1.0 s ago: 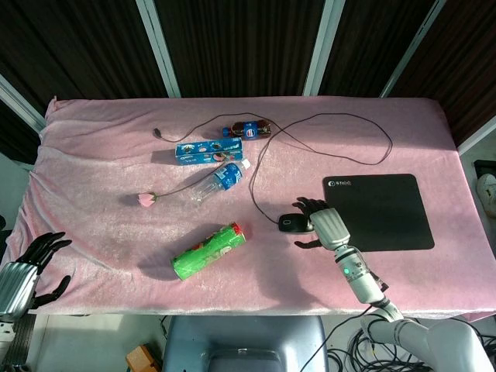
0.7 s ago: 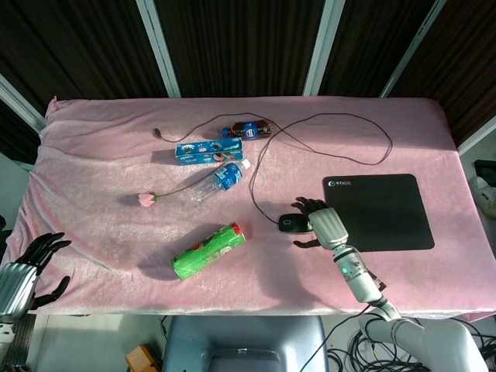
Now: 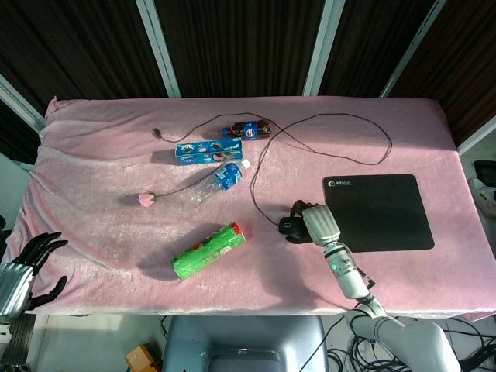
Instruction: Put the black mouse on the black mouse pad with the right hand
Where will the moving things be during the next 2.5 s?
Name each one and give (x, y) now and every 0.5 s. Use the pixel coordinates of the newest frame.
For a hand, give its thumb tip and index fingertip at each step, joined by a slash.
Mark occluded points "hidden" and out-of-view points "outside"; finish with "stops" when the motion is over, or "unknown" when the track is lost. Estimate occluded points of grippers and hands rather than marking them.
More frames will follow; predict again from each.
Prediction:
black wired mouse: (296, 227) (300, 222) (343, 218) (377, 219) (384, 218) (386, 216)
right robot hand: (287, 238)/(291, 215) (290, 232)/(296, 211) (335, 228)/(341, 206) (367, 229)/(379, 208) (373, 228)/(384, 198) (380, 237)/(387, 183)

